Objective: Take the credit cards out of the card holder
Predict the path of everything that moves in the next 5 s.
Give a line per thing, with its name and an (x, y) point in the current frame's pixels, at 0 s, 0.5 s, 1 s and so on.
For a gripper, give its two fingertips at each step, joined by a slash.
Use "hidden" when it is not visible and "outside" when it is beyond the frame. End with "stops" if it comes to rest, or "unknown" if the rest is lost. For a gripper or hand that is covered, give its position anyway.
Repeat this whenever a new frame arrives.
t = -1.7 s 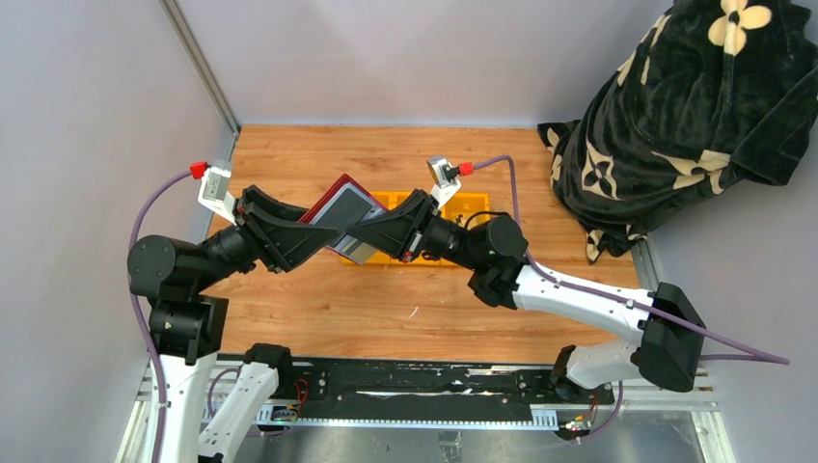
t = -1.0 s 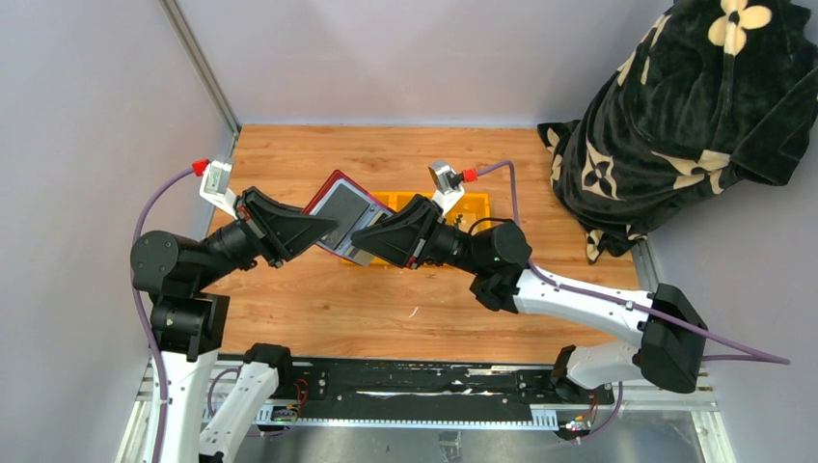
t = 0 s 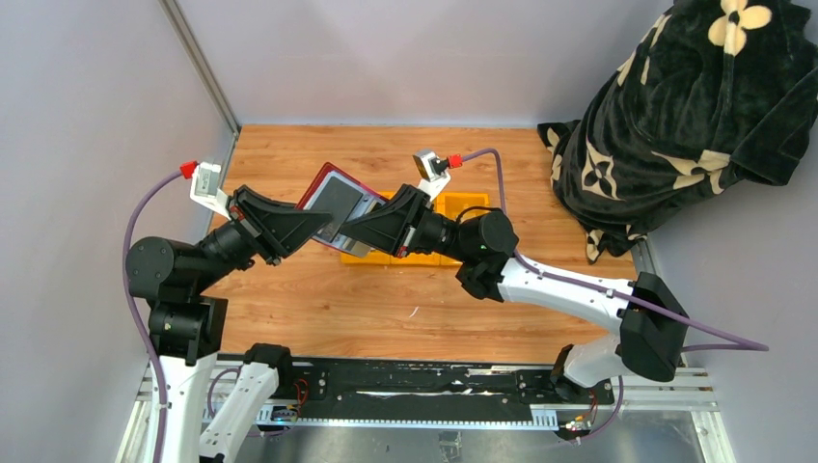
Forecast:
red card holder: (341, 210) (341, 211) (340, 211) (347, 225) (356, 238) (364, 252) (367, 257) (364, 255) (357, 242) (351, 233) (345, 227)
dark grey credit card: (332, 207) (336, 212) (338, 214) (342, 222) (344, 233) (346, 248) (345, 254) (342, 254) (338, 243) (335, 236) (331, 231)
robot's left gripper: (332, 212)/(332, 212) (334, 216)/(334, 218) (334, 216)/(334, 217) (336, 224)/(337, 225) (338, 229)/(339, 233) (346, 245)/(349, 256) (352, 263)/(353, 268) (353, 267)/(353, 268) (352, 242)/(352, 243) (349, 238)/(349, 238) (347, 232)/(347, 233)
robot's right gripper: (341, 226)/(341, 226) (345, 233)/(345, 233) (364, 233)/(362, 226) (384, 213)/(390, 177) (362, 230)/(362, 230) (366, 243)/(366, 243) (360, 260)/(360, 260) (363, 262)/(362, 248) (391, 237)/(392, 225) (361, 239)/(360, 231) (350, 235)/(348, 229)

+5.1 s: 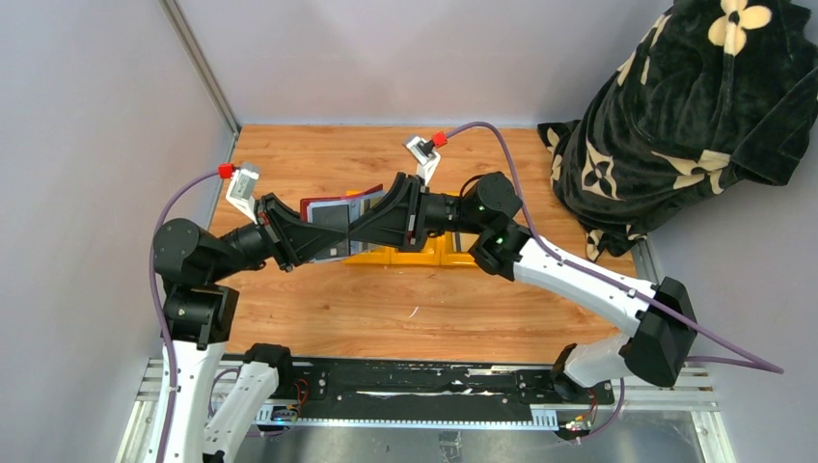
dark grey credit card: (330, 230) (331, 230) (330, 230) (329, 229) (334, 233) (339, 237) (344, 239) (347, 237) (353, 234) (357, 231) (348, 229)
robot's left gripper: (346, 231)/(347, 233) (343, 227)/(345, 235) (343, 228)/(343, 230) (342, 226)/(343, 229) (343, 228)/(344, 234) (341, 227)/(342, 231) (341, 225)/(341, 228) (341, 224)/(341, 226) (339, 222)/(340, 224) (337, 220)/(338, 222) (334, 217)/(337, 228)
robot's right gripper: (349, 235)/(347, 228) (346, 231)/(343, 227) (349, 230)/(345, 226) (345, 228)/(343, 227) (348, 233)/(348, 233) (358, 236)/(358, 236) (358, 231)/(358, 231) (366, 231)/(366, 231) (371, 230)/(371, 230) (376, 227)/(376, 227) (368, 225)/(368, 225)

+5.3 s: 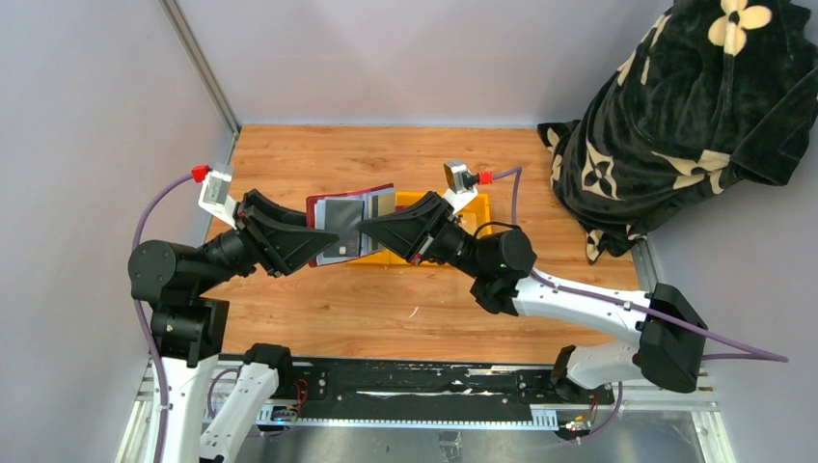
robot's left gripper: (336, 221)/(338, 231) (339, 229)/(339, 231) (335, 224)/(335, 225) (334, 223)/(334, 224) (334, 223)/(334, 224) (334, 224)/(334, 224) (333, 224)/(333, 224) (333, 223)/(333, 224) (333, 220)/(333, 221) stops
robot's right gripper: (359, 223)/(359, 223) (361, 227)/(361, 227) (372, 230)/(372, 230) (367, 233)/(366, 231) (360, 233)/(360, 231) (363, 241)/(362, 238) (357, 236)/(357, 236) (356, 238)/(356, 236) (353, 232)/(353, 231) (351, 226)/(351, 225) (347, 224)/(347, 221)

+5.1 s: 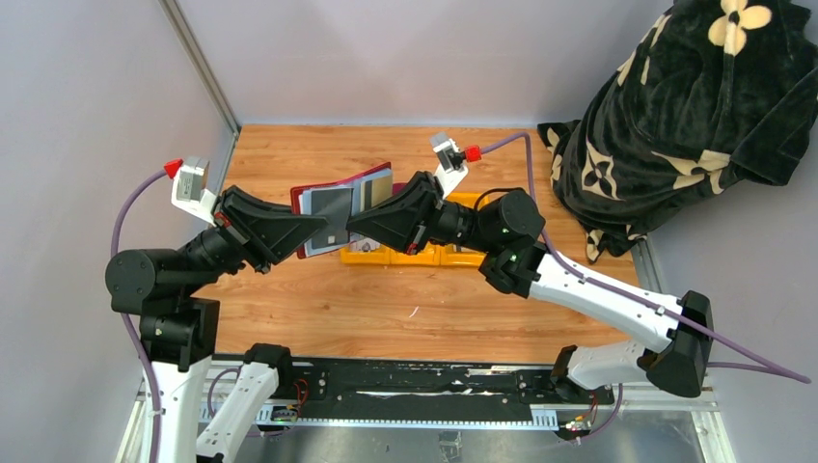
red card holder: (343, 211) (341, 213) (334, 237) (325, 264) (324, 266) (324, 262) (331, 260) (347, 264) (361, 260) (369, 238) (367, 233)
dark grey credit card: (330, 219) (327, 220) (326, 252) (324, 289) (325, 292) (327, 288) (339, 283) (355, 284) (370, 276) (381, 254) (380, 249)
robot's left gripper: (329, 216)/(329, 217) (326, 216)/(326, 218) (329, 220)/(329, 221) (335, 223)/(336, 226) (335, 224)/(335, 225) (333, 221)/(333, 221) (333, 240)/(340, 264) (340, 256)/(343, 266) (350, 261)/(350, 262) (355, 232)/(355, 232) (352, 229)/(352, 229)
robot's right gripper: (346, 223)/(346, 222) (344, 228)/(344, 226) (350, 233)/(350, 233) (363, 235)/(363, 235) (367, 247)/(363, 230) (342, 273)/(339, 261) (348, 258)/(348, 258) (361, 269)/(361, 269) (373, 280)/(373, 272) (402, 279)/(400, 265) (399, 254)/(399, 244)

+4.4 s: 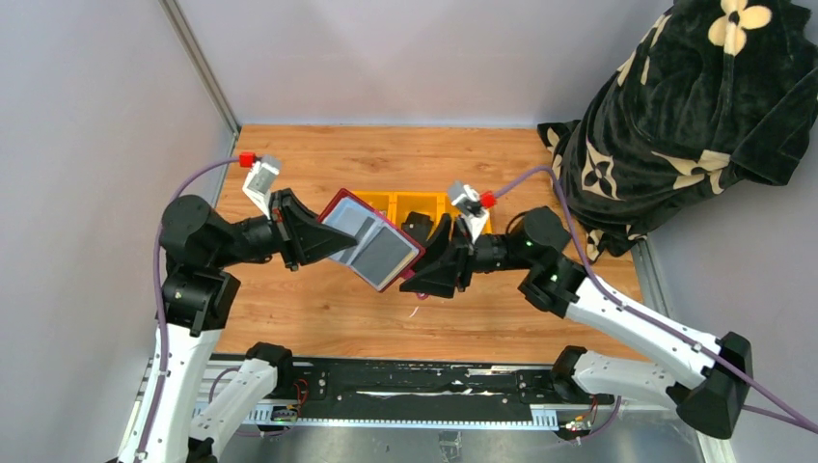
red card holder: (369, 239) (368, 233) (366, 228) (364, 229) (363, 230) (363, 229) (362, 228) (361, 228) (347, 225) (315, 223) (305, 231)
dark grey credit card: (381, 255) (380, 249) (380, 244) (378, 248) (377, 250) (378, 245) (377, 244) (377, 245) (363, 240) (344, 230) hidden
robot's left gripper: (356, 235)/(356, 236) (352, 229)/(352, 229) (351, 229)/(351, 230) (350, 230)/(350, 230) (350, 230)/(350, 231) (348, 230)/(348, 230) (348, 230)/(348, 230) (348, 229)/(348, 230) (343, 217)/(349, 248) (319, 213)/(345, 259) (311, 206)/(343, 244)
robot's right gripper: (399, 284)/(396, 270) (400, 255)/(400, 244) (397, 263)/(396, 251) (392, 255)/(392, 253) (391, 252)/(390, 239) (397, 268)/(394, 257) (388, 256)/(387, 252) (385, 249)/(383, 241) (356, 244)/(356, 244) (340, 221)/(341, 220) (322, 221)/(322, 220)

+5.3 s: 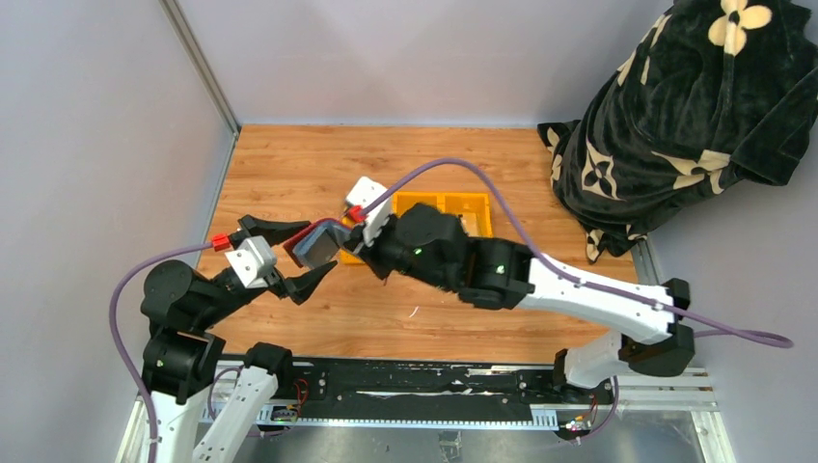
red card holder: (317, 242) (337, 250) (353, 256) (361, 257) (369, 259) (372, 258) (377, 245) (375, 239) (375, 238) (374, 237) (363, 231)
dark grey credit card: (320, 251) (339, 256) (353, 259) (355, 257) (359, 256) (364, 255) (368, 245) (365, 236) (365, 234) stops
robot's left gripper: (311, 221)/(337, 258) (338, 246)/(342, 258) (346, 267)/(346, 270) (346, 259)/(347, 263) (344, 254)/(344, 257) (348, 256)/(348, 257) (353, 246)/(353, 247) (348, 238)/(348, 238) (350, 235)/(350, 236) stops
robot's right gripper: (346, 240)/(346, 239) (366, 257)/(366, 256) (373, 263)/(373, 263) (379, 260)/(379, 259) (387, 266)/(387, 266) (387, 269)/(387, 268) (418, 229)/(422, 199) (415, 231)/(413, 210) (413, 230)/(422, 209) (396, 240)/(398, 224) (385, 243)/(386, 231)

